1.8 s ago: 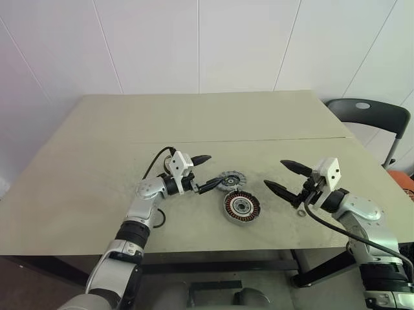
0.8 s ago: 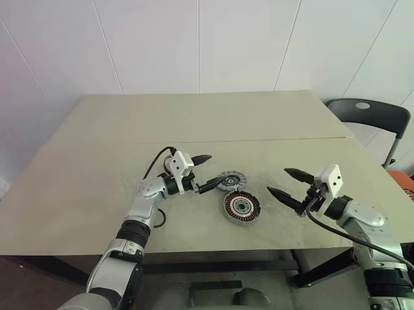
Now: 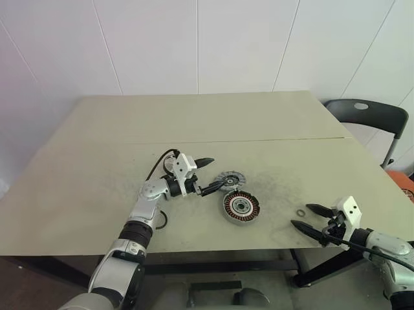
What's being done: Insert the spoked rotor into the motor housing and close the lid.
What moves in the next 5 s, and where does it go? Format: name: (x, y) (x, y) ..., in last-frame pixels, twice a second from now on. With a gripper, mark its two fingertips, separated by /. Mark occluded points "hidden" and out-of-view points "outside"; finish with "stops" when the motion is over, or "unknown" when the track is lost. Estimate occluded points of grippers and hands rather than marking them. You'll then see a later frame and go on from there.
small metal ring: (301, 213) (299, 211) (299, 211) (296, 209) (260, 175) (248, 198) (245, 200) (242, 202) stops
left gripper: (215, 160)/(227, 180) (215, 160)/(227, 181) (215, 160)/(227, 181) (215, 160)/(227, 181) (210, 161)/(222, 182) (208, 162)/(221, 183) (209, 162)/(221, 183) (209, 163)/(221, 184) stops
right gripper: (305, 205)/(290, 220) (303, 201)/(288, 216) (296, 203)/(287, 214) (292, 203)/(288, 209) (257, 170)/(252, 176) (245, 193)/(242, 200) (241, 195)/(238, 202) (238, 197)/(235, 204) stops

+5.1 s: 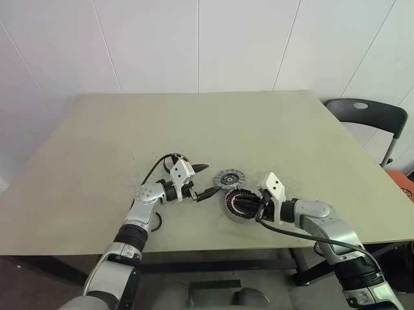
spoked rotor: (176, 163) (176, 163) (176, 163) (176, 163) (176, 163) (176, 163) (176, 163) (181, 163) (184, 163) (187, 161) (222, 158)
left gripper: (209, 165)/(221, 187) (209, 167)/(221, 187) (210, 168)/(221, 189) (209, 168)/(221, 189) (209, 167)/(221, 186) (193, 167)/(210, 171) (189, 123)/(191, 121) (157, 142)/(158, 146) (180, 154)/(180, 160) (183, 157)/(184, 161) (213, 153)/(214, 157)
right gripper: (235, 198)/(234, 202) (239, 187)/(237, 190) (241, 189)/(240, 191) (236, 195)/(236, 198) (239, 175)/(239, 178) (254, 174)/(253, 176) (260, 173)/(259, 176) (258, 181)/(257, 184) (265, 185)/(264, 188) (265, 184)/(265, 187) (277, 199)/(276, 201)

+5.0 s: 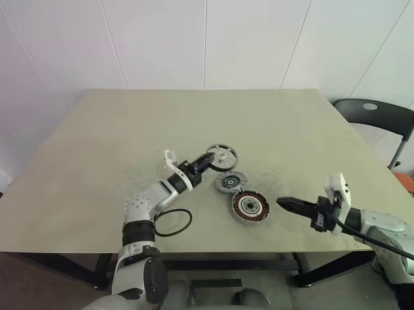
spoked rotor: (222, 158) (242, 180) (255, 195) (256, 196) (251, 202) (250, 206) stops
left gripper: (213, 153)/(214, 157) (234, 173)/(235, 177) (247, 186)/(249, 190) (249, 188)/(250, 191) (250, 183)/(248, 190) (245, 175)/(246, 182) (245, 176)/(246, 181) (251, 175)/(252, 178) (250, 201)/(250, 205) (243, 182)/(244, 185) (223, 190)/(224, 192)
right gripper: (277, 199)/(276, 201) (282, 204)/(281, 206) (284, 205)/(283, 208) (280, 203)/(279, 206) (281, 204)/(280, 207) (278, 204)/(278, 207) (276, 203)/(275, 206) (272, 203)/(272, 205) (270, 205)/(270, 207) (267, 199)/(266, 201) (261, 201)/(261, 204)

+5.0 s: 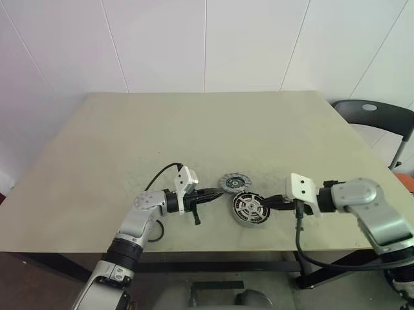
motor housing with copper coils: (250, 209) (250, 209) (250, 209) (249, 209) (248, 209) (248, 209) (247, 208) (246, 208) (246, 208) (246, 206) (246, 195)
round gray motor lid: (235, 183) (235, 183) (235, 183) (235, 183) (234, 182) (235, 182) (233, 181) (229, 182) (228, 183) (230, 181) (257, 177)
spoked rotor: (251, 207) (251, 207) (251, 207) (250, 207) (248, 206) (248, 207) (247, 206) (246, 206) (246, 206) (246, 203) (247, 194)
right gripper: (261, 201)/(261, 204) (265, 194)/(272, 217) (267, 193)/(277, 220) (263, 196)/(269, 216) (261, 196)/(267, 212) (267, 197)/(275, 217) (262, 194)/(270, 215) (257, 190)/(265, 212) (255, 193)/(263, 213) (259, 201)/(262, 209) (256, 203)/(259, 208)

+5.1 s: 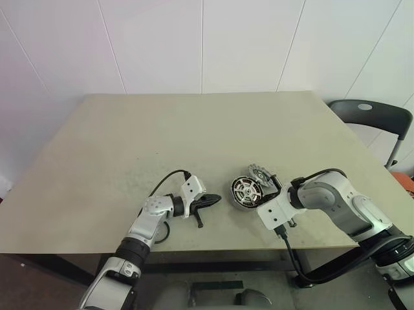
motor housing with copper coils: (246, 193) (254, 204) (244, 192) (241, 194) (239, 195) (238, 195) (240, 194) (246, 191) (249, 194) (254, 185) (238, 185)
round gray motor lid: (262, 176) (270, 187) (268, 185) (270, 188) (269, 189) (268, 186) (269, 177) (268, 163) (258, 183) (269, 178) (241, 179)
spoked rotor: (247, 192) (254, 203) (246, 191) (241, 193) (239, 193) (238, 192) (240, 191) (246, 189) (250, 192) (258, 183) hidden
left gripper: (221, 196)/(221, 198) (221, 196)/(221, 198) (214, 190)/(214, 192) (213, 185)/(213, 187) (213, 184)/(214, 186) (214, 186)/(215, 188) (212, 188)/(213, 190) (211, 188)/(211, 190) stops
right gripper: (256, 203)/(258, 207) (265, 210)/(267, 218) (252, 196)/(250, 208) (245, 176)/(243, 190) (254, 183)/(252, 189) (264, 195)/(265, 199) (268, 179)/(269, 185) (268, 176)/(267, 179) (270, 185)/(266, 196) (264, 192)/(257, 201) (261, 174)/(252, 182)

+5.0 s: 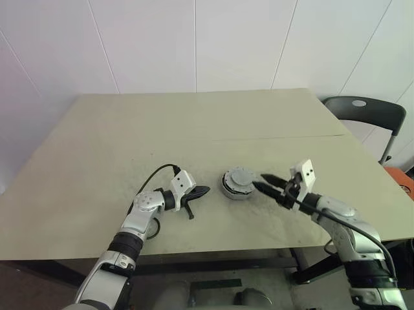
round gray motor lid: (241, 179) (240, 179) (239, 180) (236, 180) (234, 180) stops
left gripper: (210, 187)/(210, 189) (210, 182)/(210, 184) stops
right gripper: (261, 174)/(252, 182) (251, 170)/(236, 179) (245, 165)/(226, 175) (242, 166)/(225, 174) (237, 163)/(227, 169) (240, 167)/(222, 179) (239, 168)/(222, 178) (238, 168)/(223, 178) (237, 169)/(222, 180) (235, 170)/(221, 181) (234, 170)/(219, 182)

